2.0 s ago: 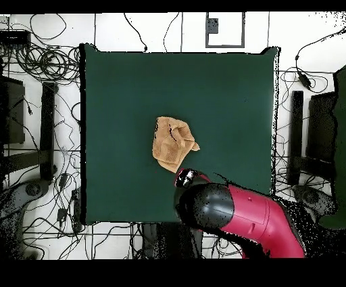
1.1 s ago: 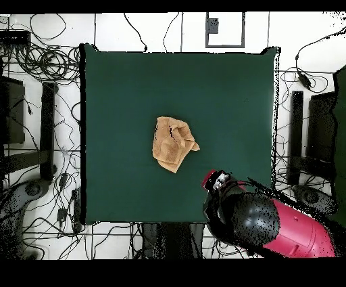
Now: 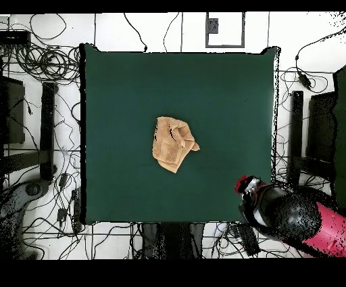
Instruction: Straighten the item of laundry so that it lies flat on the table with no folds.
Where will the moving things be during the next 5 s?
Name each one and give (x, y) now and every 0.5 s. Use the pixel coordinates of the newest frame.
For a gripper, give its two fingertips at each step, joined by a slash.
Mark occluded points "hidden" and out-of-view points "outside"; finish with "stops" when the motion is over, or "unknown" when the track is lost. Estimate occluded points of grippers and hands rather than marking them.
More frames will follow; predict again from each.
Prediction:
gripper: (247, 181)/(257, 189) (240, 183)/(250, 189) (228, 179)/(238, 183) (223, 176)/(233, 179) (213, 166)/(223, 168) (202, 158)/(212, 159) (202, 151)/(212, 152) (203, 148)/(212, 150) (204, 146)/(213, 149) (204, 144)/(212, 149) (202, 143)/(210, 147)

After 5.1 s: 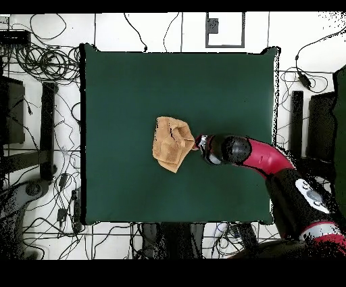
tan towel: (172, 143) (163, 141) (149, 139) stops
gripper: (198, 142)/(206, 146) (179, 131)/(188, 135) (173, 125)/(182, 129) (175, 123)/(184, 127) (178, 123)/(187, 127) (181, 128)/(190, 133) (182, 127)/(190, 132) (182, 126)/(190, 132) (183, 123)/(189, 130) (176, 128)/(181, 135) (171, 134)/(176, 141)

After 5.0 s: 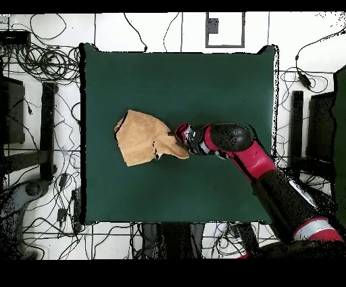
gripper: (171, 134)/(176, 141) (170, 134)/(175, 142) (164, 135)/(170, 142) (163, 134)/(169, 142) (162, 137)/(167, 145) (165, 147)/(170, 155) (170, 157)/(175, 165) (184, 163)/(192, 169) (197, 150)/(205, 155) (203, 143)/(211, 148) (212, 128)/(220, 134)

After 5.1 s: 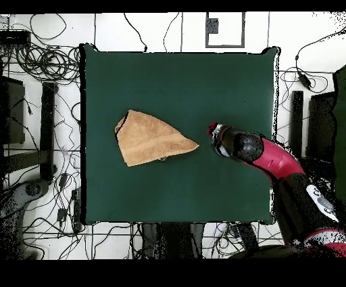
tan towel: (149, 140) (149, 140) (149, 140) (148, 140) (143, 143) (138, 147) (138, 148) (138, 148) (139, 148) stops
gripper: (212, 128)/(220, 133) (207, 123)/(212, 131) (188, 130)/(193, 138) (177, 136)/(182, 143) (168, 144)/(173, 152) (157, 161)/(163, 169) (164, 179)/(172, 185) (172, 185)/(181, 190) (179, 171)/(187, 176) (180, 170)/(188, 175) (181, 167)/(188, 174)

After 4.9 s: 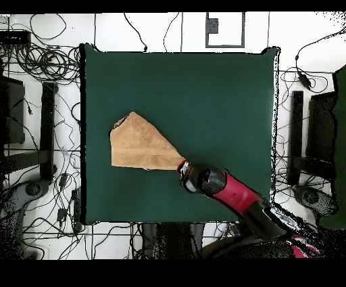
tan towel: (141, 146) (141, 146) (141, 146) (141, 146) (141, 146) (140, 146) (139, 145) (138, 145) (132, 151) (133, 152) (137, 151)
gripper: (181, 167)/(188, 174) (181, 167)/(188, 174) (181, 167)/(188, 174) (181, 167)/(187, 173) (175, 160)/(182, 166) (175, 160)/(181, 165) (178, 162)/(178, 162) (175, 164)/(175, 164) (151, 186)/(151, 186) (155, 184)/(155, 184) (163, 181)/(163, 181)

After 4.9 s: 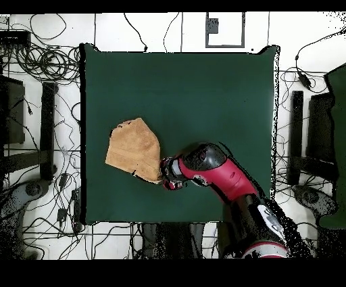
tan towel: (136, 151) (141, 152) (145, 152) (145, 152) (144, 152) (142, 152) (140, 152) (141, 151) stops
gripper: (161, 180)/(161, 180) (172, 178)/(172, 178) (185, 172)/(185, 172) (188, 169)/(188, 169) (178, 176)/(178, 176) (165, 179)/(165, 179) (155, 182)/(155, 182) (158, 175)/(158, 175) (157, 173)/(157, 173) (157, 173)/(157, 173) (160, 169)/(160, 169)

